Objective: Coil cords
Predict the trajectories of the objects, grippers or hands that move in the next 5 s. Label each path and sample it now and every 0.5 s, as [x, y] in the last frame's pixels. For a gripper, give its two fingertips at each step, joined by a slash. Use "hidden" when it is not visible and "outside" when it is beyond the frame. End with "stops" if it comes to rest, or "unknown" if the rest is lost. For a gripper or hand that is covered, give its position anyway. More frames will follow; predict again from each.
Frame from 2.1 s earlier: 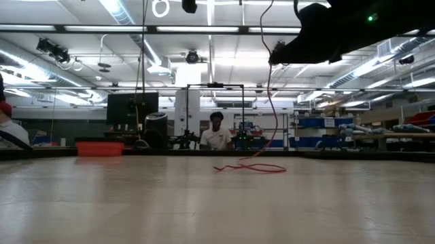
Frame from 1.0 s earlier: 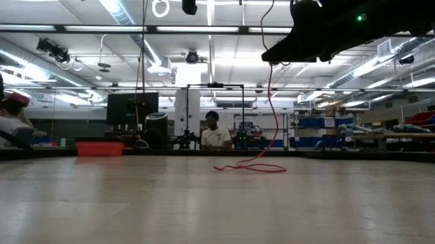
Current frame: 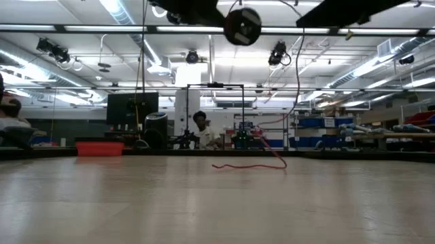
red cord: [279, 112] [278, 122] [286, 123] [304, 122] [325, 127] [362, 127] [369, 129] [360, 130] [360, 118] [369, 102] [387, 142]
black spool: [243, 26] [245, 13] [247, 13] [242, 22] [224, 30] [222, 25] [233, 16] [238, 20] [222, 36] [208, 47] [213, 27]
robot's left gripper: [228, 27]/[228, 27] [228, 19]/[228, 19] outside [225, 38]/[225, 38] [201, 37]/[201, 37] [213, 19]/[213, 19] [217, 16]/[217, 16] [236, 19]/[236, 19] [213, 45]/[213, 45] [199, 38]/[199, 38] [202, 23]/[202, 23]
robot's right gripper: [298, 23]/[298, 23] [279, 16]/[279, 16] [293, 100]/[293, 100] [324, 71]/[324, 71] outside outside [323, 98]/[323, 98] [334, 115]/[334, 115] [334, 71]/[334, 71] outside outside

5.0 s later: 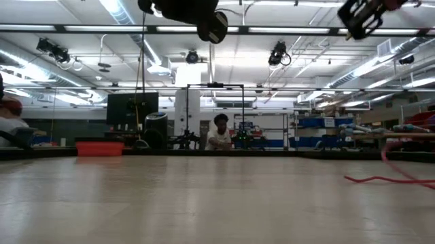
red cord: [387, 142] [353, 129] [352, 127] [350, 121] [349, 96] [342, 78] [338, 97] [334, 115] [330, 131] [325, 143] [316, 139]
black spool: [213, 27] [243, 9] [234, 42] [221, 72] [207, 81] [219, 52] [226, 36] [232, 20] [242, 10] [251, 3] [255, 1]
robot's left gripper: [202, 23]/[202, 23] [233, 8]/[233, 8] [243, 18]/[243, 18] [208, 68]/[208, 68] [197, 75]/[197, 75] [209, 44]/[209, 44] [208, 37]/[208, 37] [221, 19]/[221, 19] [225, 14]/[225, 14] [238, 1]/[239, 1] outside
robot's right gripper: outside [346, 127]/[346, 127] [356, 117]/[356, 117] [345, 76]/[345, 76] [343, 5]/[343, 5] outside outside [309, 75]/[308, 77] [331, 96]/[332, 100] [302, 30]/[302, 37] [287, 32]/[289, 32]

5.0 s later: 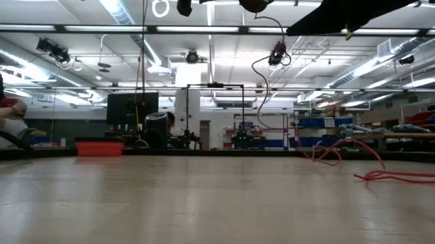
red cord: [316, 139] [315, 139] [316, 139] [318, 138] [333, 132] [348, 125] [354, 124] [355, 124] [357, 124] [363, 124] [389, 125]
black spool: [255, 1] [255, 0] [258, 0] [262, 1] [260, 6] [240, 34] [238, 31] [238, 30] [235, 44] [231, 53] [229, 41]
robot's left gripper: outside outside outside outside [245, 6]/[246, 6] [225, 33]/[225, 33] [226, 28]/[226, 28] [236, 17]/[236, 17] [240, 29]/[241, 29] [216, 50]/[216, 50] [210, 39]/[210, 39]
robot's right gripper: [287, 32]/[289, 32] [280, 40]/[283, 37] [279, 37]/[281, 35] [281, 34]/[281, 34] [305, 22]/[305, 22] outside outside [269, 76]/[269, 76] [312, 85]/[312, 85] [324, 17]/[324, 17] outside

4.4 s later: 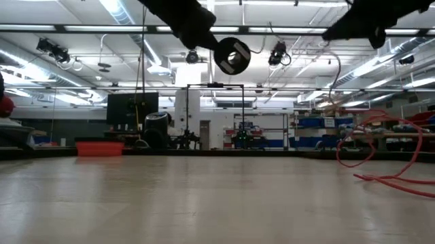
red cord: [358, 123] [384, 124] [394, 125] [364, 127] [368, 126] [373, 121] [372, 127] [370, 132] [360, 142] [357, 130] [353, 122]
black spool: [232, 56] [229, 43] [232, 29] [247, 29] [234, 52] [216, 55] [221, 41] [226, 27] [263, 7] [241, 52] [222, 60]
robot's left gripper: [220, 50]/[220, 50] [208, 43]/[208, 43] [222, 27]/[222, 27] [245, 15]/[245, 15] [215, 58]/[215, 58] [204, 46]/[205, 47] [211, 32]/[211, 32] [216, 26]/[216, 26] [249, 6]/[249, 6] [227, 49]/[227, 49] [211, 53]/[211, 53]
robot's right gripper: [324, 35]/[324, 35] outside outside [309, 96]/[309, 96] [324, 49]/[324, 49] outside outside [315, 76]/[315, 76] [330, 123]/[330, 123] [330, 72]/[330, 72] outside

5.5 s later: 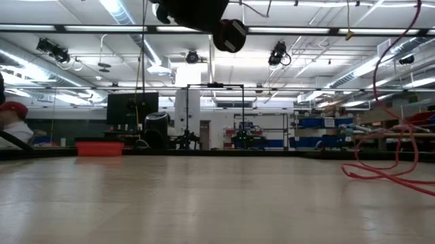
red cord: [383, 129] [370, 131] [357, 130] [357, 119] [369, 124] [363, 133] [373, 140] [396, 144] [396, 144] [381, 142] [367, 139]
black spool: [230, 36] [240, 37] [239, 46] [218, 56] [228, 42] [237, 57] [230, 64] [213, 64] [206, 72] [206, 84] [205, 96]
robot's left gripper: [218, 32]/[219, 32] [233, 13]/[233, 13] [223, 48]/[223, 49] [208, 51]/[208, 51] [223, 32]/[223, 32] [249, 24]/[249, 24] [203, 70]/[203, 70] [195, 64]/[195, 64] [218, 47]/[218, 47] [244, 42]/[244, 41] [198, 85]/[198, 85]
robot's right gripper: outside [317, 74]/[317, 75] [321, 74]/[321, 74] outside [314, 47]/[314, 49] [338, 117]/[338, 117] [328, 58]/[329, 58] outside outside [332, 117]/[332, 118] [330, 80]/[330, 80]

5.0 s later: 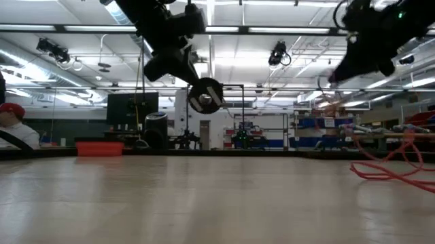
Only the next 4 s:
red cord: [367, 139] [394, 146] [370, 131] [350, 119] [356, 119] [357, 111] [350, 108] [353, 124] [356, 139]
black spool: [205, 96] [212, 76] [227, 51] [226, 52] [212, 72] [218, 60] [235, 37] [247, 21] [259, 5]
robot's left gripper: [198, 85]/[198, 85] [196, 72]/[197, 72] [219, 45]/[219, 45] [233, 41]/[233, 41] [203, 68]/[203, 68] [205, 59]/[205, 59] [224, 37]/[224, 37] [227, 30]/[227, 30] [247, 1]/[247, 1]
robot's right gripper: [330, 80]/[330, 80] outside outside [311, 107]/[311, 107] [312, 59]/[312, 59] outside outside [302, 101]/[302, 101] [315, 127]/[316, 127]

